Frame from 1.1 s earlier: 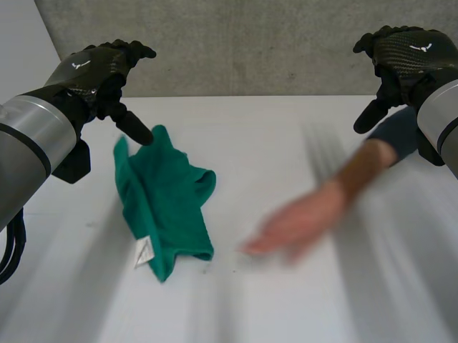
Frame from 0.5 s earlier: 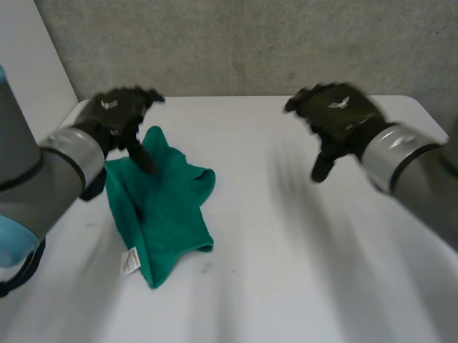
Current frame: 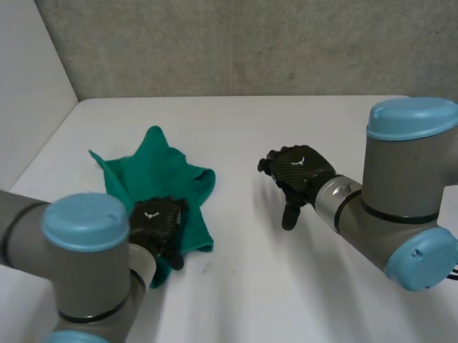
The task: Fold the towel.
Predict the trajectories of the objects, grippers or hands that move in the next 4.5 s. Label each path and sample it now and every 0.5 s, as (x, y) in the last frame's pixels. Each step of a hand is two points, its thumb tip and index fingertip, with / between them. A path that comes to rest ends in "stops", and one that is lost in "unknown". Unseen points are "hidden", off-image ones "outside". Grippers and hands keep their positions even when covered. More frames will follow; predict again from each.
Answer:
green towel: (155, 202) (151, 183) (147, 164) (162, 160) (257, 219) (262, 223) (263, 221) (250, 212) (215, 178) (174, 137)
left robot hand: (178, 266)/(187, 204) (153, 194)/(161, 142) (128, 122)/(135, 80) (114, 86)/(122, 53) (147, 195)/(157, 169) (158, 206)/(165, 181) (154, 200)/(159, 176) (153, 176)/(159, 154) (139, 117)/(146, 94) (122, 50)/(129, 26)
right robot hand: (288, 227)/(259, 169) (258, 218)/(241, 174) (228, 208)/(223, 178) (218, 200)/(218, 182) (283, 203)/(266, 185) (290, 210)/(275, 189) (296, 242)/(282, 215) (327, 202)/(315, 187) (305, 193)/(295, 167) (267, 197)/(258, 154)

